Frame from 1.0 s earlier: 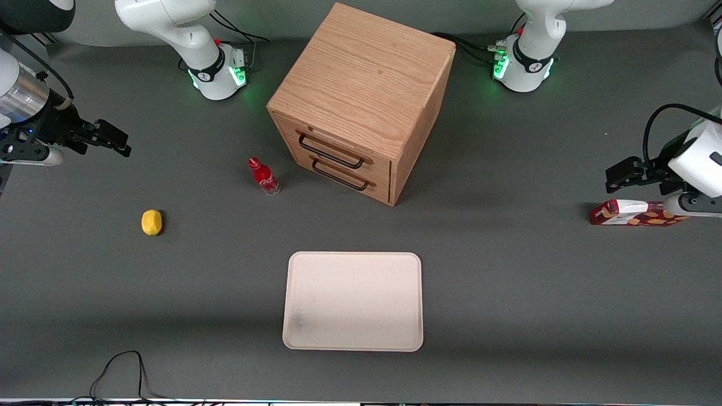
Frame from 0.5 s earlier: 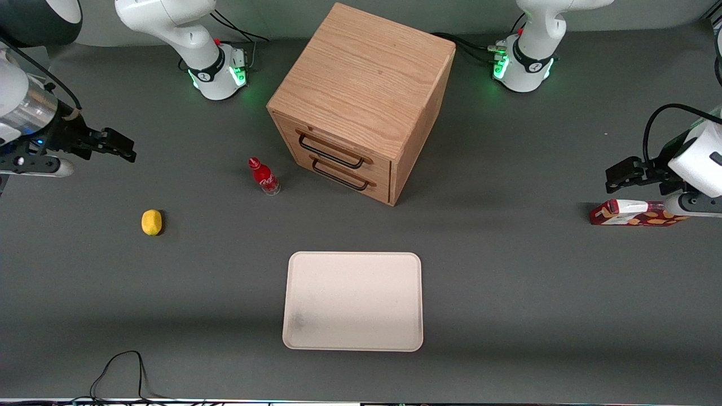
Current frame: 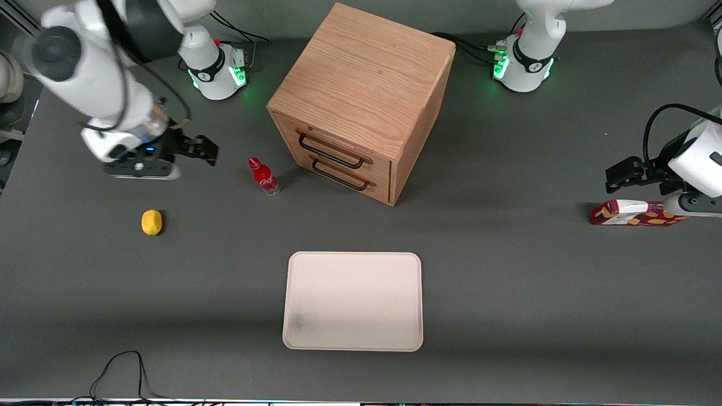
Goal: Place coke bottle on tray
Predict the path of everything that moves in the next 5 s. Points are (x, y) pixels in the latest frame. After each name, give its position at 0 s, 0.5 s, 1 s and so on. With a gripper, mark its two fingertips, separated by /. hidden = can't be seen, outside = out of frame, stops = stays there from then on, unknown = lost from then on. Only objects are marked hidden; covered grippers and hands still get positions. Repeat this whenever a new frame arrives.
red coke bottle: (264, 177) (264, 177) (264, 177) (264, 177) (262, 179) (260, 182) (258, 184) (227, 215) (249, 280) (278, 309) (293, 319)
gripper: (177, 161)/(214, 162) (216, 156)/(249, 157) (231, 159)/(262, 159) (237, 166)/(267, 167) (244, 169)/(265, 169) (251, 170)/(261, 170) (241, 174)/(252, 174) (206, 206)/(220, 206) (226, 274)/(240, 273) (261, 305)/(274, 303) (278, 314)/(289, 313)

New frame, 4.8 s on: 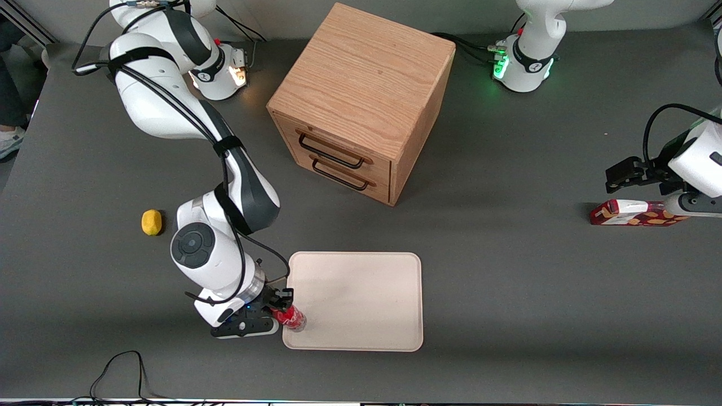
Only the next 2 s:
gripper: (273, 312)/(285, 311) (276, 315)/(295, 313) (261, 312)/(298, 307) (200, 240)/(240, 238) (130, 138)/(169, 136)

